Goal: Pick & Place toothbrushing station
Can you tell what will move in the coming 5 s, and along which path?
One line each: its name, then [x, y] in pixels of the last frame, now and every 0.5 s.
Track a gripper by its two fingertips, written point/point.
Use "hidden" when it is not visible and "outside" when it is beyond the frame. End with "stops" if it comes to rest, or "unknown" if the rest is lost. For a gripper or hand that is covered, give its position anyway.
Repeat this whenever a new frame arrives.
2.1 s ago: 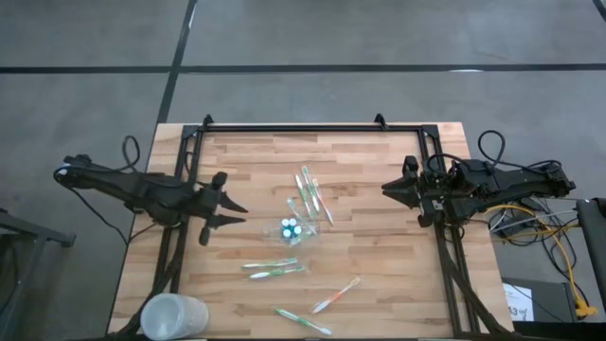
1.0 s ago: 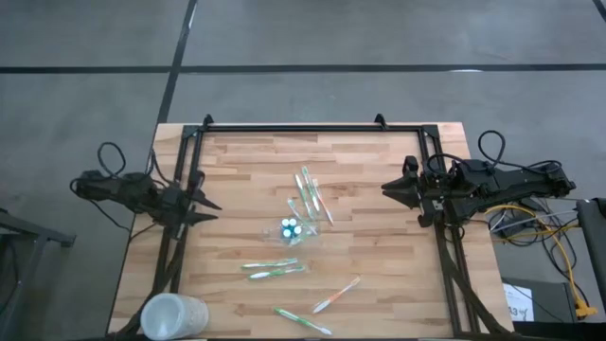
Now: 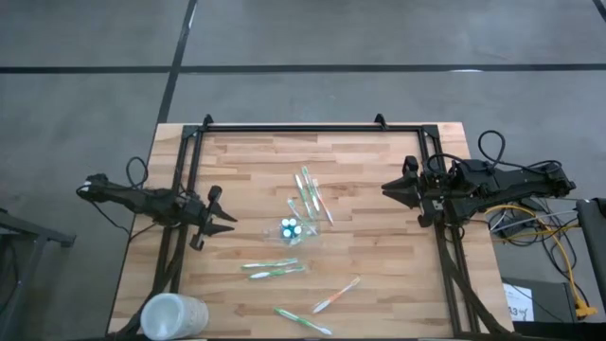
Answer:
robot's right gripper: [383, 192]/[382, 189] [383, 191]/[382, 187] [352, 197]/[351, 193] [315, 180]/[318, 177] [309, 161]/[313, 159] [305, 165]/[311, 163] [303, 168]/[311, 165] [300, 168]/[308, 166] [301, 171]/[309, 169] [302, 177]/[309, 175] [300, 173]/[307, 170]

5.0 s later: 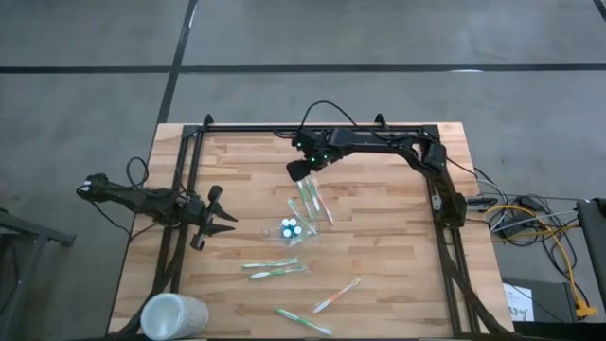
green wrapped toothbrush: [311, 190] [311, 190] [311, 190] [311, 190] [311, 190] [311, 190] [311, 190] [312, 191] [316, 194] [319, 180] [337, 203]
robot's right gripper: [300, 173]/[307, 170] [304, 175]/[310, 171] [305, 185]/[312, 181] [310, 204]/[317, 201] [315, 211]/[322, 207] [313, 217]/[319, 213] [315, 217]/[321, 213] [319, 216]/[322, 215] [328, 215]/[328, 215] [333, 203]/[334, 203] [351, 225]/[351, 225]

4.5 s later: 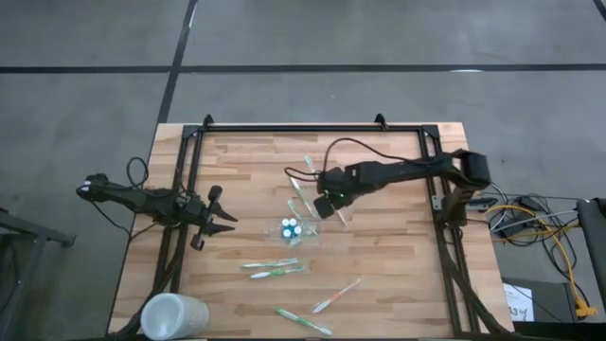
green wrapped toothbrush: [319, 180] [337, 203] [350, 230] [357, 246] stops
robot's right gripper: [333, 203]/[334, 203] [351, 225]/[351, 225] [369, 257]/[369, 256] [381, 269]/[381, 268] [377, 271]/[379, 269] [366, 260]/[371, 256] [346, 231]/[351, 227] [337, 233]/[343, 227] [333, 235]/[339, 229] [335, 233]/[338, 231] [336, 230]/[336, 230]

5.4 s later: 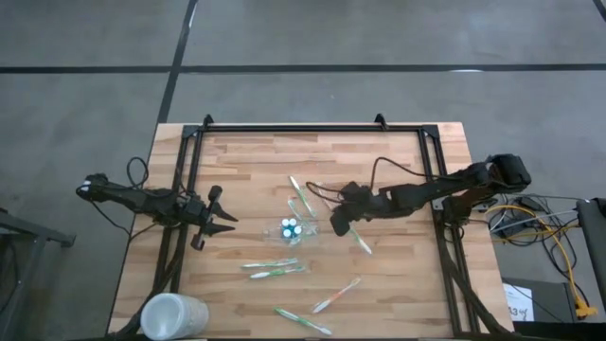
green wrapped toothbrush: [354, 233] [335, 215] [321, 209] [308, 205] [306, 210] [306, 218] stops
robot's right gripper: [332, 211]/[332, 211] [318, 186]/[318, 186] [308, 184]/[308, 184] [300, 189]/[300, 188] [299, 189]/[299, 189] [298, 204]/[298, 204] [301, 208]/[301, 208] [301, 208]/[302, 206] [303, 202]/[305, 197] [303, 209]/[305, 203] [302, 212]/[305, 204]

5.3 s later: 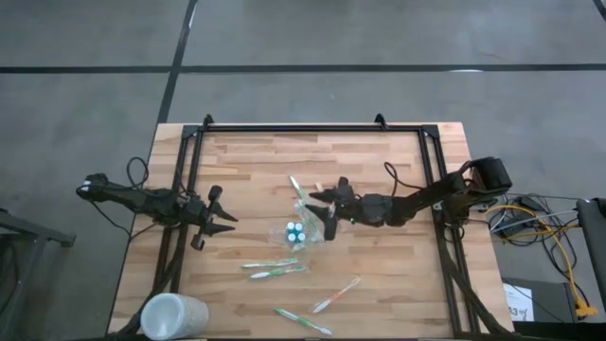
green wrapped toothbrush: [302, 196] [302, 196] [302, 196] [302, 196] [304, 195] [304, 193] [305, 192] [312, 188] [324, 190] [334, 195] [335, 200]
robot's right gripper: [305, 205]/[308, 195] [312, 194]/[317, 190] [308, 198]/[313, 194] [309, 207]/[314, 203] [305, 217]/[310, 213] [310, 218]/[313, 215] [315, 209]/[316, 208] [317, 201]/[317, 201] [322, 194]/[322, 194] [324, 185]/[324, 185] [327, 188]/[327, 188]

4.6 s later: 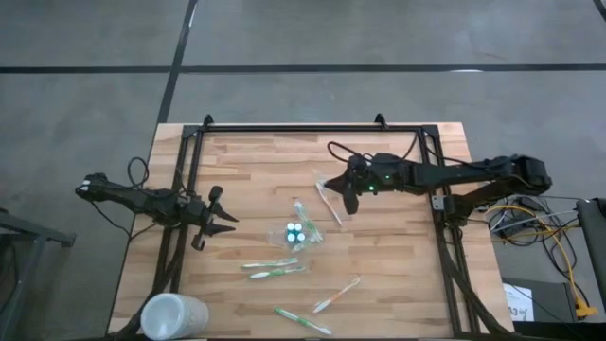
green wrapped toothbrush: [336, 196] [334, 200] [329, 199] [326, 218] [323, 235] [314, 237] [308, 237] [306, 233] stops
robot's right gripper: [324, 184]/[324, 184] [329, 188]/[329, 188] [337, 193]/[337, 193] [336, 212]/[336, 212] [331, 226]/[331, 226] [323, 233]/[323, 233] [320, 236]/[320, 236] [319, 233]/[319, 233] [319, 231]/[319, 231] [318, 230]/[319, 228] [325, 210]/[326, 206]

